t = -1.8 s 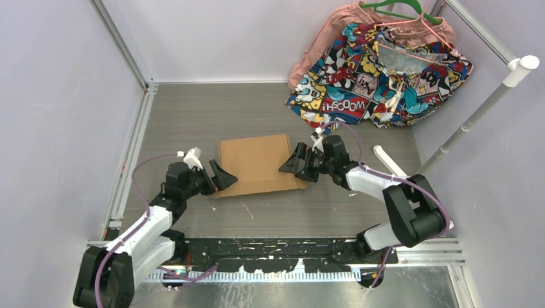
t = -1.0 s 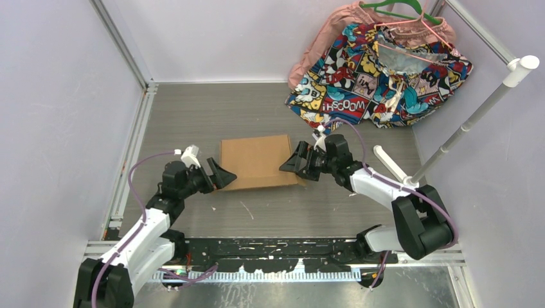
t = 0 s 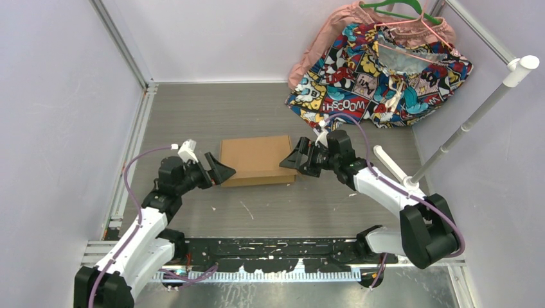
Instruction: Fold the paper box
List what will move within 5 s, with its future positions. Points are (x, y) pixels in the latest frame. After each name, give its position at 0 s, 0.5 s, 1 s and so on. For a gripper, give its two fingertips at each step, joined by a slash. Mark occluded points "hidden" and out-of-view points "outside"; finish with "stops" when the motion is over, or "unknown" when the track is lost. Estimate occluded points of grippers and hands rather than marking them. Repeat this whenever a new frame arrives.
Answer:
robot's left gripper: (219, 175)/(234, 170) (218, 169)/(234, 164) (218, 167)/(233, 161) (217, 168)/(233, 161) (217, 168)/(232, 161) (217, 168)/(232, 159) (217, 168)/(233, 158) (220, 169)/(235, 157) stops
robot's right gripper: (280, 164)/(295, 170) (280, 162)/(295, 168) (281, 159)/(296, 166) (281, 157)/(296, 164) (281, 155)/(296, 163) (281, 154)/(296, 163) (281, 153)/(296, 164) (282, 154)/(298, 166) (282, 155)/(299, 167) (282, 149)/(299, 163) (281, 143)/(298, 158)

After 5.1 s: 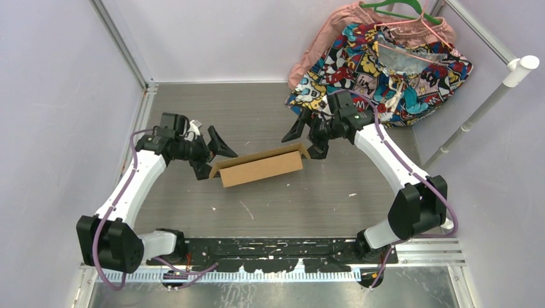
brown cardboard box: (261, 165) (258, 159) (256, 155) (256, 152) (255, 150) (255, 149) (260, 149) (262, 148) stops
robot's left gripper: (223, 174)/(238, 156) (221, 172)/(235, 151) (220, 168)/(231, 146) (219, 150)/(230, 129) (219, 140)/(230, 120) (221, 135)/(231, 116) (225, 137)/(233, 116) stops
robot's right gripper: (282, 141)/(299, 157) (281, 135)/(296, 151) (280, 129)/(294, 146) (281, 134)/(294, 153) (278, 138)/(290, 158) (279, 137)/(290, 159) (283, 140)/(297, 158) (286, 136)/(299, 154) stops

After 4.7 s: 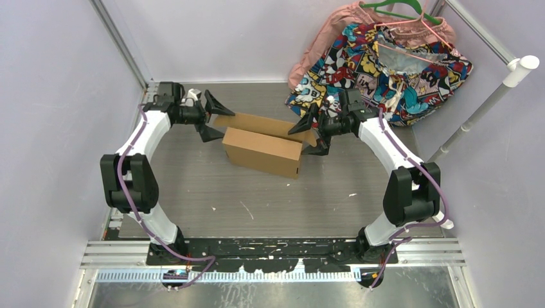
robot's right gripper: (289, 134)/(301, 152) (290, 136)/(302, 153) (292, 136)/(306, 152) (293, 136)/(308, 151) (294, 134)/(309, 150) (299, 133)/(315, 148) (312, 117)/(331, 131) (308, 100)/(329, 112) (282, 107)/(301, 111) (284, 120)/(303, 123) (284, 118)/(304, 121)

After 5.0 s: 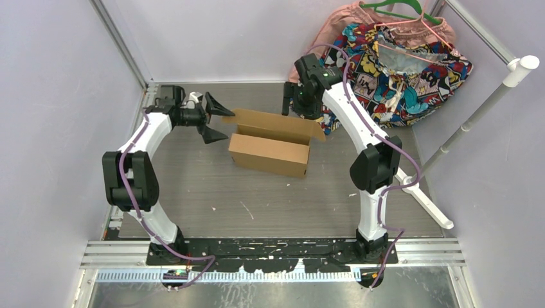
robot's left gripper: (228, 136)/(234, 114) (206, 128)/(216, 109) (211, 173)/(233, 165) (239, 172)/(265, 171) (248, 154)/(274, 152) (251, 151)/(277, 149) (250, 152)/(276, 150) (246, 149)/(272, 147) stops
robot's right gripper: (284, 117)/(304, 120) (283, 114)/(302, 117) (281, 116)/(300, 119) (279, 117)/(298, 121) (276, 124)/(294, 128) (274, 131)/(292, 134) (275, 131)/(292, 133) (276, 127)/(294, 129) (278, 128)/(296, 130) (282, 135)/(298, 136) (283, 141)/(300, 141)

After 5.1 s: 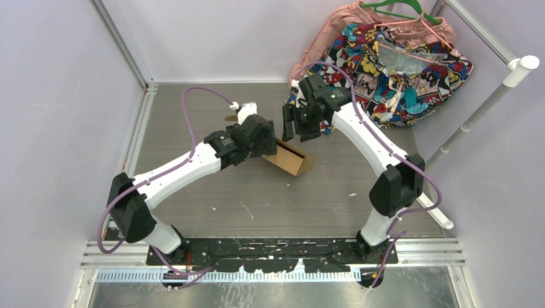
brown cardboard box: (269, 146) (273, 150) (277, 153) (281, 156) (281, 157) (281, 158) (280, 158) (278, 158) (276, 156) (273, 159) (272, 160)
robot's left gripper: (246, 148)/(272, 145) (246, 148)/(272, 145) (224, 180)/(250, 178) (224, 171)/(250, 167) (239, 168)/(264, 162) (245, 160)/(269, 154) (247, 165)/(270, 159) (244, 168)/(266, 161) (240, 167)/(261, 158) (228, 166)/(252, 160) (211, 166)/(238, 162)
robot's right gripper: (283, 141)/(300, 141) (281, 142)/(297, 142) (280, 149)/(295, 149) (276, 159)/(288, 158) (275, 163)/(287, 163) (275, 166)/(286, 165) (275, 164)/(284, 165) (275, 164)/(284, 164) (276, 155)/(286, 156) (294, 128)/(304, 129) (299, 133)/(308, 135)

